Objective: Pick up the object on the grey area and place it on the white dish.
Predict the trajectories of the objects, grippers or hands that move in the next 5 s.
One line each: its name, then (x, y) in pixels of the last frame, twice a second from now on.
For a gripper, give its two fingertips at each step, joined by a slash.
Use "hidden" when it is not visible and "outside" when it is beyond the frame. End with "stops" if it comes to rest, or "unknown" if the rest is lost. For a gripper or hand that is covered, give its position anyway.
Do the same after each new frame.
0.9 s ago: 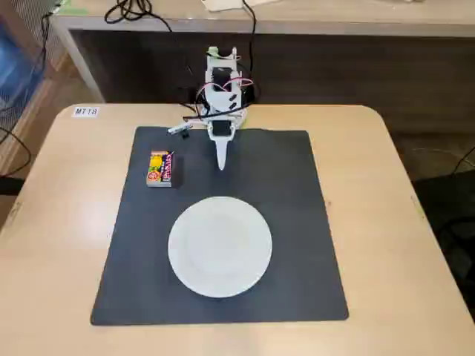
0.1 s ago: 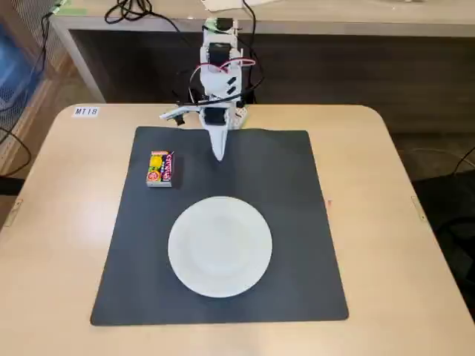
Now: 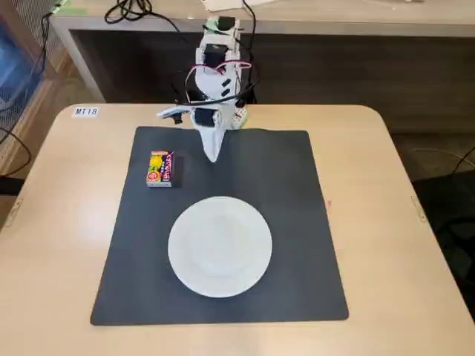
small colorful candy box: (160, 169) (160, 169) (160, 169) (160, 169) (160, 169) (160, 169) (161, 170) (162, 172) (180, 194) (192, 212) (205, 219)
white robot gripper: (213, 160)/(214, 162) (184, 149)/(188, 150) (175, 142)/(186, 143) (160, 152)/(184, 151) (145, 161)/(182, 158) (145, 168)/(178, 164) (149, 171)/(175, 168) (149, 172)/(176, 171) (166, 194)/(194, 191) (178, 213)/(205, 209) (191, 220)/(218, 216)

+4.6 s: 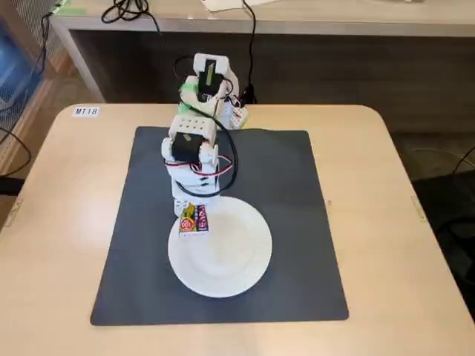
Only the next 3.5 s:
small colorful candy box: (194, 215) (208, 220) (222, 225) (236, 230) (233, 232) stops
white robot gripper: (180, 217)/(207, 213) (194, 221)/(221, 217) (209, 225)/(235, 221) (223, 229)/(249, 225) (222, 226)/(250, 225) (221, 207)/(243, 208) (222, 178)/(231, 179) (222, 154)/(222, 156)

